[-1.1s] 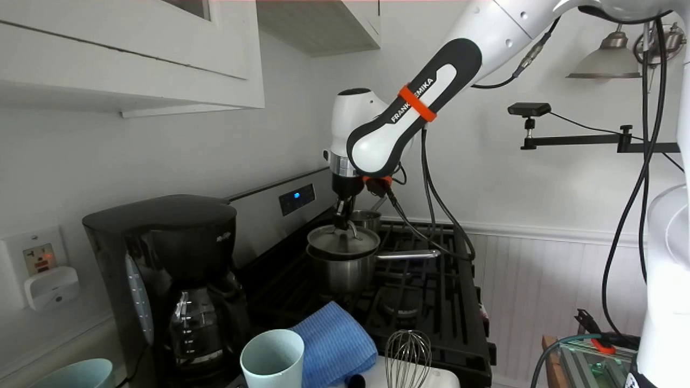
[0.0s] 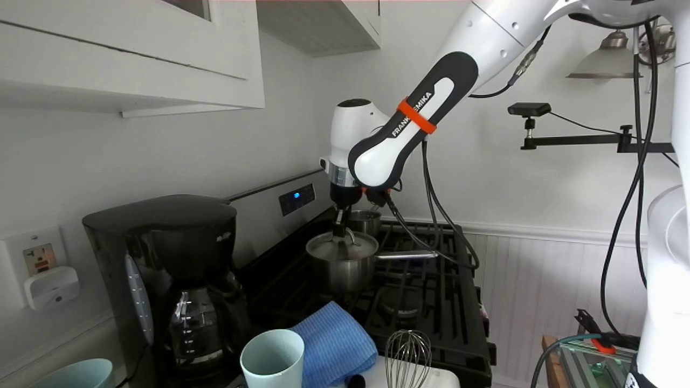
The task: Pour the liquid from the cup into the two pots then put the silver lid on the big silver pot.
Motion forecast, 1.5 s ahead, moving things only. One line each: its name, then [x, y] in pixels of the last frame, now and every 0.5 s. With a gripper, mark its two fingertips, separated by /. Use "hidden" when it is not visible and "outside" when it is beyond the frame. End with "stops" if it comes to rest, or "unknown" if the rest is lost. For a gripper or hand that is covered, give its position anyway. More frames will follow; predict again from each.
gripper: [342, 235]/[341, 237] [342, 236]/[341, 238] [344, 231]/[341, 239] [357, 206]/[345, 219]

